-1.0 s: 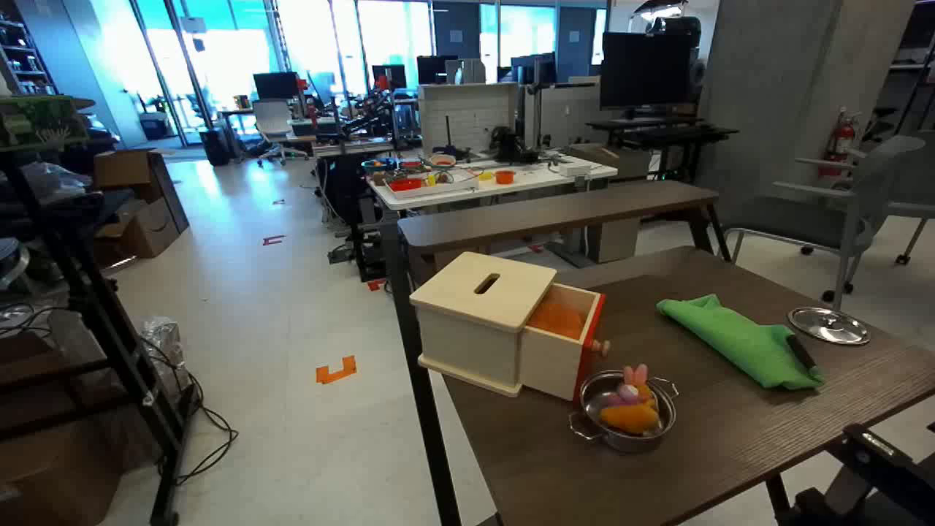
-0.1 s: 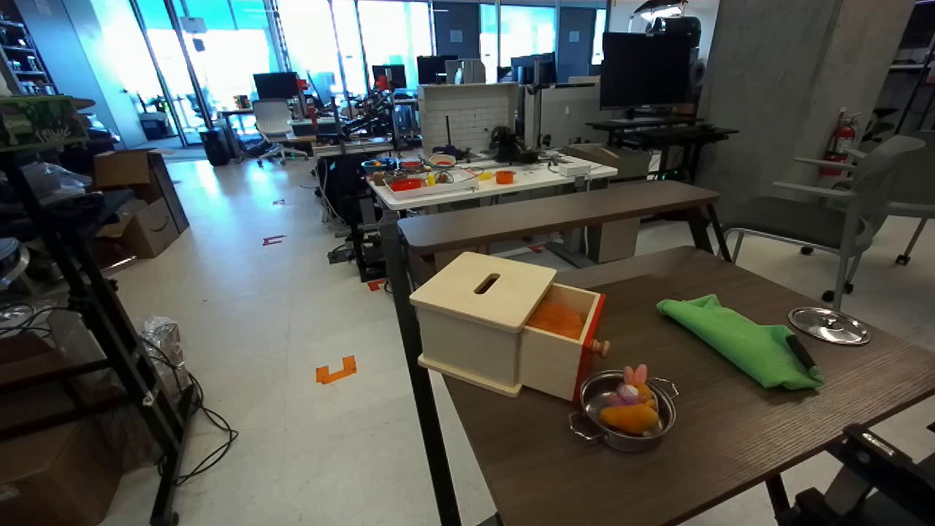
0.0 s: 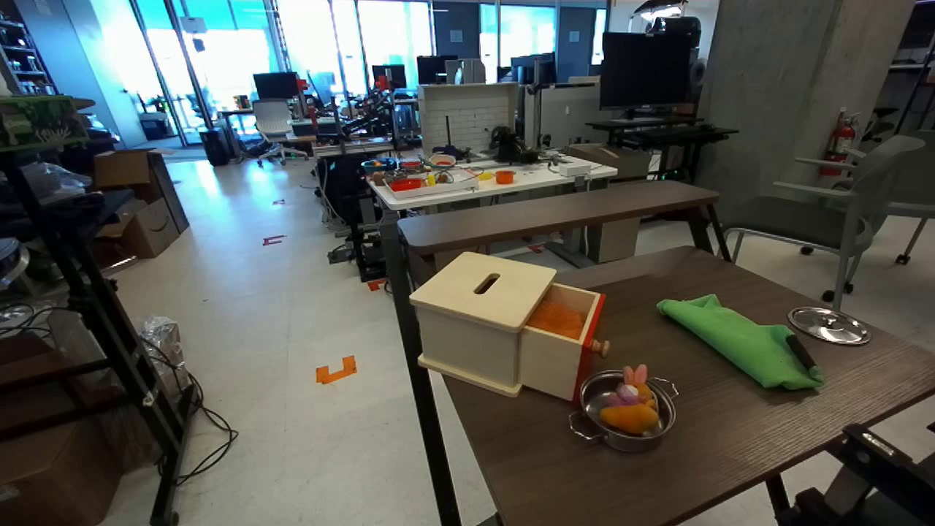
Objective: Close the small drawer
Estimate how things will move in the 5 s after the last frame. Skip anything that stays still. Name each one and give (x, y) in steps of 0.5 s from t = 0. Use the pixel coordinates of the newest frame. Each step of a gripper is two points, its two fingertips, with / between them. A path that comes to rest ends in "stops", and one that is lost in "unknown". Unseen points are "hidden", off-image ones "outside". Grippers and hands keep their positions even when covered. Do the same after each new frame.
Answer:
small wooden drawer with red front: (560, 340) (560, 340) (560, 340) (560, 340) (559, 340) (558, 340) (556, 340) (551, 338) (549, 338) (540, 334) (527, 331)
small steel pot: (625, 409) (625, 409) (625, 409) (625, 409) (625, 409) (625, 409) (623, 406) (618, 400) (617, 396) (612, 395) (609, 394)
pink and orange plush bunny toy: (630, 400) (630, 400) (630, 400) (630, 400) (630, 400) (630, 400) (625, 395) (618, 386) stops
gripper: outside (881, 50)/(864, 57) (757, 188)/(738, 219) (685, 268)/(667, 303) (657, 312)/(639, 350) (629, 319)/(609, 359) (606, 339)/(590, 370) (591, 359)/(586, 368) (589, 363)/(587, 367) (578, 354)/(576, 358) (571, 353)/(569, 357)

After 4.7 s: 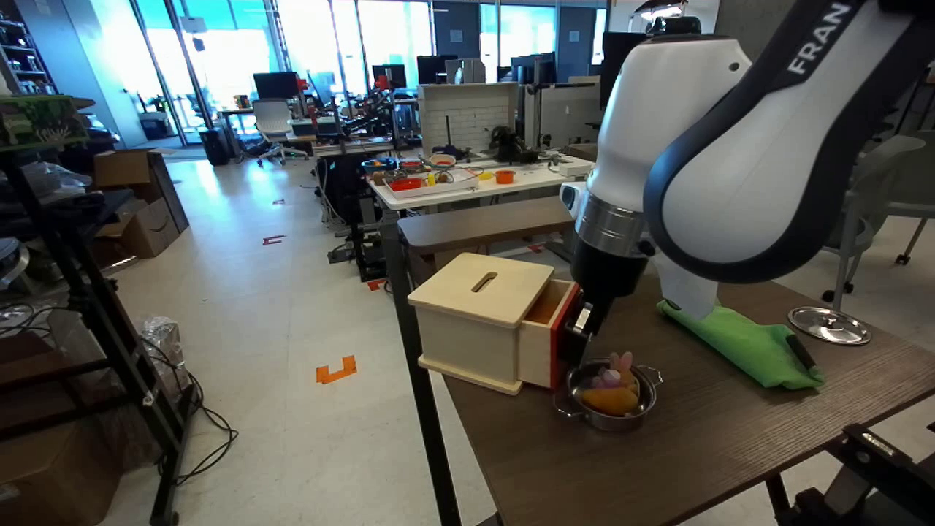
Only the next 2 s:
small wooden drawer with red front: (536, 333) (522, 329) (509, 326) (502, 324) (501, 324)
gripper: (577, 354)/(575, 358) (566, 354)/(564, 357) (552, 354)/(550, 357) (548, 349)/(543, 357) (561, 330)/(541, 358)

